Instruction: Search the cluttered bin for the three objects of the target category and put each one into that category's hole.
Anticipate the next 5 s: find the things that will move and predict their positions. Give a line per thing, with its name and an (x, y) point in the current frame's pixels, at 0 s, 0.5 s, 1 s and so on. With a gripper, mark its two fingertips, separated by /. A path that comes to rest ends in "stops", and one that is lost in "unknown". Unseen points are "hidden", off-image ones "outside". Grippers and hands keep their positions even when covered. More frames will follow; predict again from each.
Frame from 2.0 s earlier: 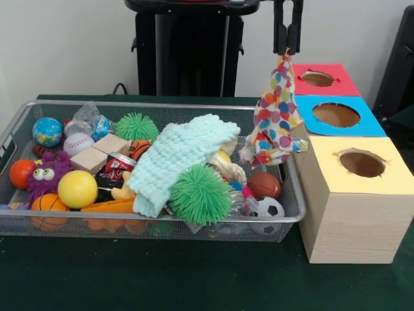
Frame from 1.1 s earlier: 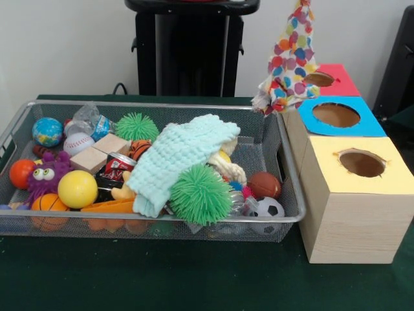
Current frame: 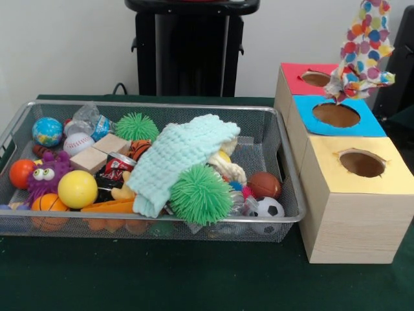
polka-dot crumpled paper: (362, 53) (373, 59) (369, 88) (367, 95) (370, 101) (378, 104) (401, 128) (398, 113) (406, 127) (398, 120) (403, 143)
robot gripper: outside outside (384, 23)/(395, 23) (380, 32)/(391, 32) (386, 42)/(397, 43) (402, 56)/(413, 58) outside outside outside outside outside

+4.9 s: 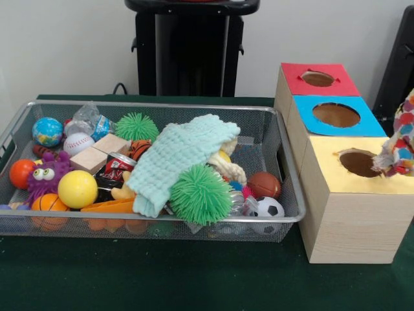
polka-dot crumpled paper: (403, 143) (401, 147) (399, 148) (394, 146) (392, 146) (390, 146) (381, 139) (354, 130) (342, 123) (342, 125) (336, 137)
robot gripper: outside (406, 82)/(413, 83) (394, 84)/(403, 85) (366, 90)/(376, 91) (353, 96)/(364, 97) (350, 98)/(361, 99) (332, 96)/(343, 97) (311, 79)/(322, 80) (302, 69)/(313, 70) (303, 78)/(320, 79) (295, 87)/(332, 90)

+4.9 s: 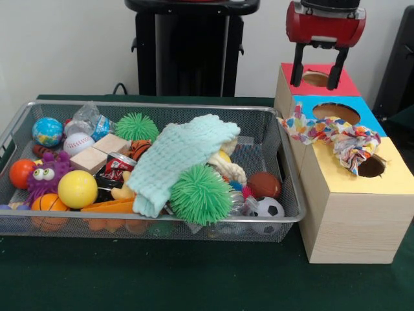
robot gripper: (295, 86)/(332, 89) (298, 89)/(334, 93) (323, 88)/(357, 91) (344, 96)/(355, 97) (343, 110)/(354, 111) (342, 118)/(353, 119) (343, 120)/(354, 120) (340, 125)/(350, 126) (337, 130)/(347, 132) (340, 131)/(350, 132) (348, 131)/(358, 133)

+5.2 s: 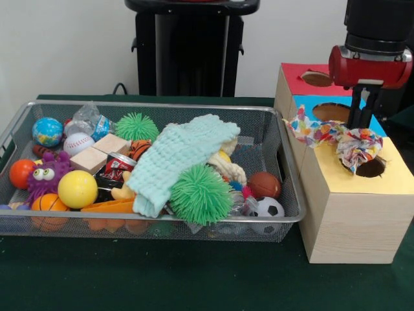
polka-dot crumpled paper: (339, 138) (341, 140) (341, 142) (342, 142) (347, 148) (353, 154) (353, 151) (357, 150) (369, 165) stops
robot gripper: (351, 132)/(362, 133) (357, 142)/(367, 143) (356, 152)/(367, 153) (358, 157)/(368, 159) (354, 170)/(364, 171) (350, 182)/(361, 184) (356, 174)/(367, 175) (376, 150)/(387, 151) (400, 124)/(411, 126) (400, 107)/(411, 108) (371, 77)/(384, 77)

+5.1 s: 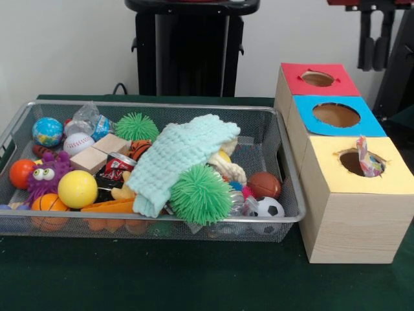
robot gripper: (365, 71)/(379, 71) (308, 53)/(322, 53) (268, 64)/(281, 64) (250, 93)/(263, 93) (223, 108)/(236, 108) (215, 114)/(236, 113) (209, 123)/(256, 120) (207, 139)/(252, 137) (169, 147)/(214, 146) (132, 152)/(177, 151) (141, 161)/(182, 159)

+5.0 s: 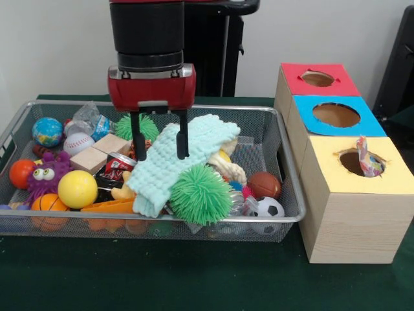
mint knitted cloth: (178, 159) (178, 159) (178, 160) (182, 156) (186, 155) (188, 152) (172, 140) (136, 115) (116, 115) (102, 120) (92, 123)
robot gripper: (141, 161)/(182, 159) (144, 155)/(181, 153) (144, 172)/(180, 169) (157, 178)/(190, 174) (164, 178)/(189, 175) (173, 174)/(185, 173) (154, 149)/(166, 149) (109, 101)/(121, 102) (90, 95)/(103, 97) (78, 96)/(94, 99) (69, 96)/(87, 100)

